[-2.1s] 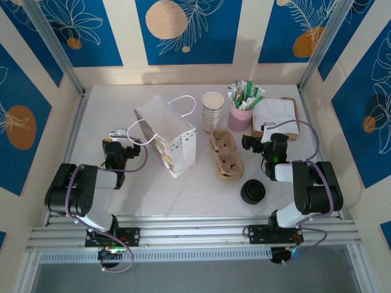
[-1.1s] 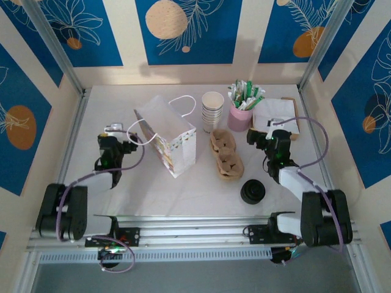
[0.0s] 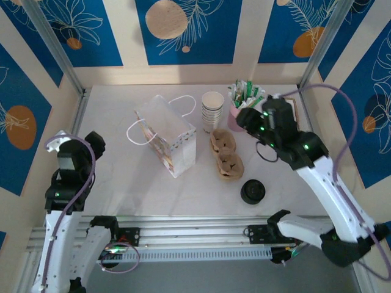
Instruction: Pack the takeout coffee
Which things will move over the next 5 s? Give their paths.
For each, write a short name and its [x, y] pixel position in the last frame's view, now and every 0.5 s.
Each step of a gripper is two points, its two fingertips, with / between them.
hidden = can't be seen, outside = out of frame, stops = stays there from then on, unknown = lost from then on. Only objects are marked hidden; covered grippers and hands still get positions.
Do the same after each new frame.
white paper bag: [167, 135] [167, 135] [167, 135] [166, 134] [164, 134] [163, 133] [163, 133] [163, 133] [163, 133] [162, 132] [159, 125]
paper coffee cup: [212, 106] [212, 106] [212, 106] [212, 106] [212, 105] [211, 104] [209, 93] [207, 93] [212, 142] [182, 171] [175, 158]
robot's left gripper: [76, 150]/[93, 135] [105, 144]/[120, 133] [120, 143]/[130, 133] [125, 139]/[133, 131] [130, 133]/[133, 129] [128, 121]/[135, 117] [111, 119]/[129, 109] [106, 131]/[123, 121] [120, 161]/[132, 151] [131, 176]/[141, 165] [136, 176]/[144, 165]
robot's right gripper: [242, 115]/[254, 121] [213, 106]/[225, 111] [212, 100]/[222, 106] [217, 103]/[226, 108] [220, 104]/[224, 106] [221, 101]/[221, 101] [221, 92]/[222, 93] [223, 91]/[224, 91] [228, 141]/[229, 141] [191, 165]/[191, 164] [184, 145]/[184, 145]

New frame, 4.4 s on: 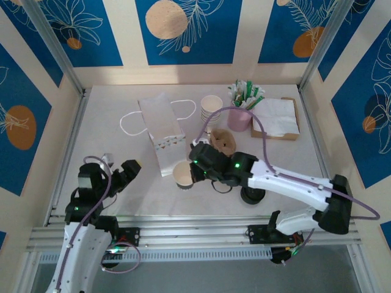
white paper bag: [163, 133] [159, 126] [158, 122] stops
paper coffee cup: [185, 175] [173, 156] [185, 167] [190, 178] [191, 181] stops
robot's left gripper: [131, 174]/[140, 164] [135, 177]/[144, 166] [142, 177]/[152, 169] [154, 183]/[165, 179] [154, 183]/[165, 178] [155, 184]/[166, 179] [156, 188]/[166, 183] stops
robot's right gripper: [195, 166]/[195, 166] [183, 149]/[184, 149] [194, 156]/[195, 156] [201, 172]/[203, 172] [201, 173]/[211, 172] [238, 171]/[259, 179] [249, 180]/[266, 195] [248, 182]/[263, 197] stops

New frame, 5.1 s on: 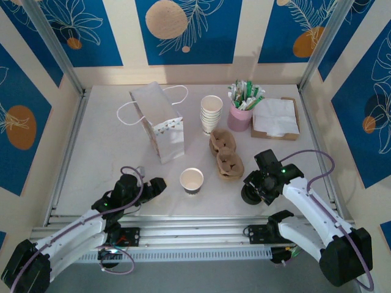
black cup lid: [254, 190] [253, 183] [232, 169] [197, 175] [192, 177] stops
robot's right gripper: [249, 184]/[262, 197] [252, 179]/[264, 190] [218, 169]/[235, 169] [191, 179]/[206, 173] [188, 181]/[204, 175] [185, 181]/[201, 175] [186, 181]/[201, 176] stops

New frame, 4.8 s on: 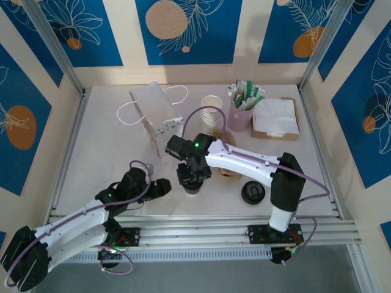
robot's left gripper: [161, 189]/[171, 185] [160, 187]/[170, 184] [159, 184]/[170, 181] [158, 182]/[169, 180] [157, 177]/[169, 175] [154, 175]/[167, 173] [156, 175]/[169, 173] [158, 175]/[170, 173] [156, 174]/[168, 172] [138, 160]/[154, 158] [118, 126]/[132, 121]
robot's right gripper: [187, 182]/[201, 178] [187, 182]/[201, 178] [186, 181]/[204, 176] [186, 173]/[206, 168] [220, 150]/[235, 150] [223, 146]/[235, 145] [222, 150]/[232, 149] [222, 151]/[230, 151] [222, 152]/[230, 152] [225, 149]/[233, 150] [224, 145]/[232, 145]

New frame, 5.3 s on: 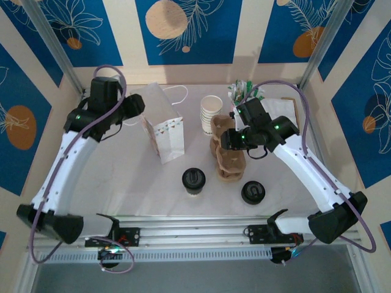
white paper bag: [158, 121] [158, 121] [159, 123] [160, 125] [161, 125] [161, 125] [166, 128] [172, 132] [175, 135] stops
brown pulp cup carrier: [228, 144] [225, 139] [219, 132] [209, 125] [199, 121] [190, 119] [191, 122] [193, 124] [193, 121] [187, 113] [176, 109]
robot's left gripper: [127, 107]/[139, 102] [136, 107]/[144, 105] [144, 110]/[146, 109] [145, 110]/[145, 110] [135, 110]/[142, 108] [136, 114]/[144, 112] [152, 117]/[152, 117] [161, 119]/[161, 119] [162, 121]/[164, 120] [149, 113]/[159, 110] [129, 146]/[135, 144]
robot's right gripper: [224, 143]/[232, 142] [222, 139]/[231, 138] [213, 132]/[223, 131] [203, 126]/[212, 124] [194, 120]/[204, 117] [187, 120]/[197, 117] [187, 120]/[196, 117] [190, 124]/[199, 122] [190, 122]/[199, 120] [184, 113]/[193, 111] [173, 107]/[182, 107]

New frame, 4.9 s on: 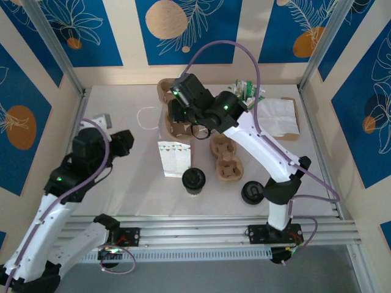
white paper bag: [177, 136] [177, 136] [178, 136] [180, 136] [183, 137] [183, 137] [182, 137] [182, 138] [184, 139] [186, 141] [187, 142]
brown pulp cup carrier: [176, 109] [176, 110] [176, 111] [178, 113] [180, 111] [181, 114] [179, 119] [180, 123] [182, 124] [185, 126] [186, 128]
robot's left gripper: [123, 134]/[131, 132] [137, 158]/[145, 154] [150, 157]/[158, 154] [158, 156]/[164, 153] [163, 156]/[169, 153] [155, 155]/[163, 152] [140, 155]/[150, 150] [135, 153]/[145, 148] [132, 152]/[144, 148] [130, 146]/[145, 142] [123, 143]/[141, 137]
robot's right gripper: [174, 108]/[183, 107] [169, 106]/[179, 106] [172, 109]/[181, 108] [174, 109]/[183, 108] [174, 107]/[183, 106] [175, 111]/[184, 110] [175, 116]/[183, 115] [177, 123]/[186, 121] [180, 125]/[189, 123] [180, 128]/[189, 126] [182, 130]/[190, 128]

